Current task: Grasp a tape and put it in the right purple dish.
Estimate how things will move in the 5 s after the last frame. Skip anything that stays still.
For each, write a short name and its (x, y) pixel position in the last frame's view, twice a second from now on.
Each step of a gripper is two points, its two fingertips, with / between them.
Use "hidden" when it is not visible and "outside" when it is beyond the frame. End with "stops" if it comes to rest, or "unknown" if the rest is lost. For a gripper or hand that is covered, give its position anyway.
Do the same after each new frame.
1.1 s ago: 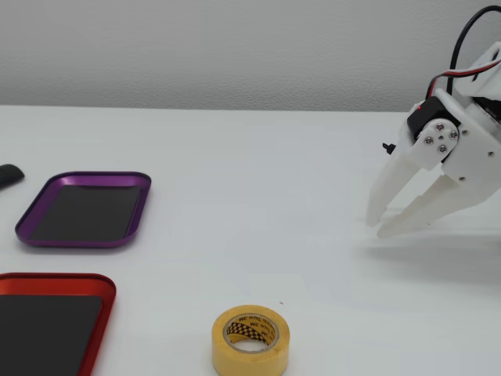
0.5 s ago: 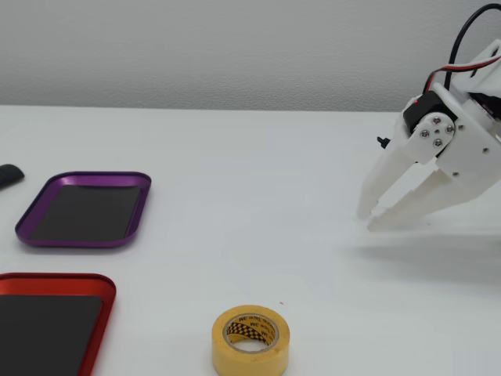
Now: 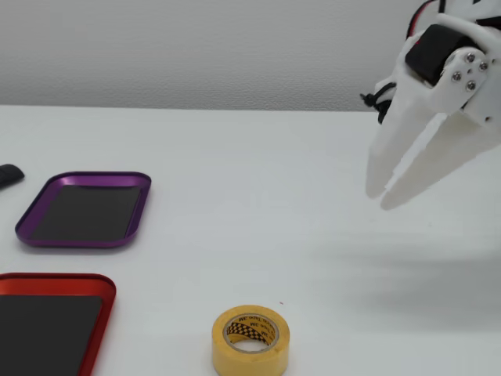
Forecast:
yellow tape roll: (250, 343) (250, 343) (250, 343) (251, 343) (251, 343) (249, 342) (250, 341) (273, 326) (273, 251) (215, 131) (146, 153)
white robot gripper: (373, 196)/(384, 207) (293, 248)/(352, 250) (284, 306)/(344, 302) (272, 347)/(330, 338) (256, 345)/(316, 336) (244, 326)/(307, 322) (261, 345)/(319, 341) (286, 330)/(326, 329) (286, 254)/(306, 262) (228, 135)/(230, 162) (157, 159)/(164, 180)

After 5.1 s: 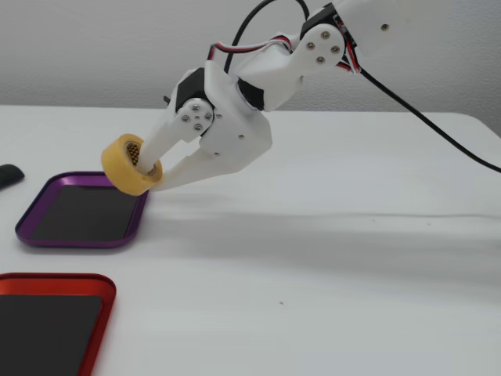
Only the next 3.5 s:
yellow tape roll: (132, 164) (109, 178) (87, 192) (65, 205) stops
white robot gripper: (142, 171)/(152, 190) (135, 149)/(153, 172) (128, 128)/(154, 155) (121, 107)/(156, 138) (201, 138)/(237, 172) (282, 169)/(318, 207) (342, 205)/(367, 233) (379, 237)/(388, 248)

